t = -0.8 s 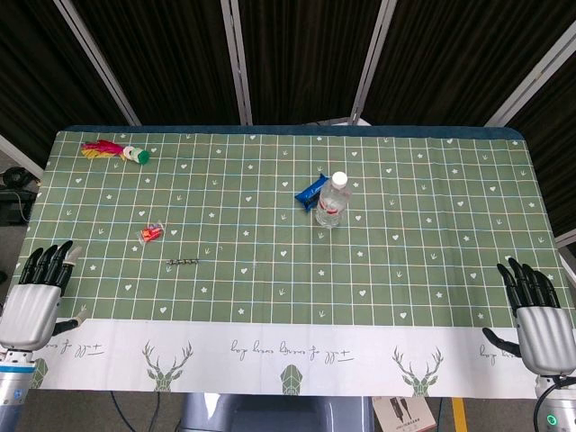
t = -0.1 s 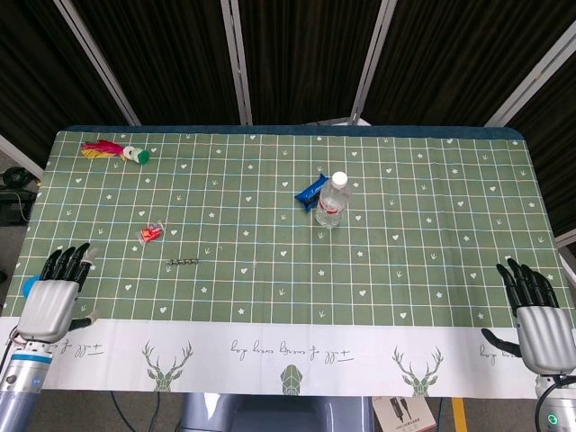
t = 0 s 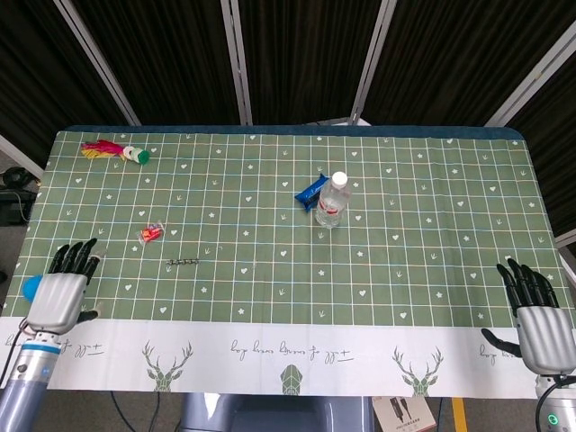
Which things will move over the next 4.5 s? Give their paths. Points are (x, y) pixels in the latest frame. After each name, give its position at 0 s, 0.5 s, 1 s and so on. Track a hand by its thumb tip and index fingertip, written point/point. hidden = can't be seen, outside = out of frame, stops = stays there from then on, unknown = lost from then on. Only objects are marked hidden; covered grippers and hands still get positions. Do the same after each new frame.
small metal chain: (183, 262) (183, 262) (183, 262) (183, 262) (183, 261) (182, 256) (187, 249) (213, 241) (226, 244) (237, 254)
left robot hand: (101, 309)/(104, 248) (132, 286)/(133, 244) (158, 267)/(159, 241) (164, 266)/(166, 242) (168, 266)/(170, 246) (171, 260)/(173, 241) (179, 252)/(183, 234) (204, 246)/(217, 232) (220, 248)/(234, 238) (230, 257)/(245, 246)

